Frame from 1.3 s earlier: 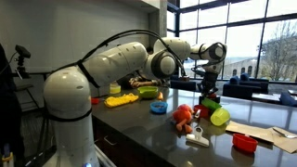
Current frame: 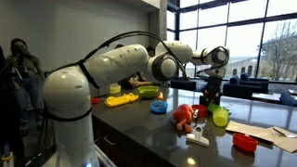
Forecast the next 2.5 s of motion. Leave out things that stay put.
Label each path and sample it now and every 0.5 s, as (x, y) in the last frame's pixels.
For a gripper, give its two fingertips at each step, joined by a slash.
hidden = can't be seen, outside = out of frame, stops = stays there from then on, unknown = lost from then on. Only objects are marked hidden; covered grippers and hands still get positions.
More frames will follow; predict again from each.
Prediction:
dark green measuring cup: (215, 109) (212, 109) (207, 107) (202, 106) stops
red measuring cup: (199, 111) (198, 111) (192, 109) (188, 108) stops
gripper: (208, 105)/(209, 105) (203, 105)/(205, 106) (187, 100)/(196, 103) (187, 93)/(200, 97) (188, 76)/(201, 79) (181, 62)/(192, 64)

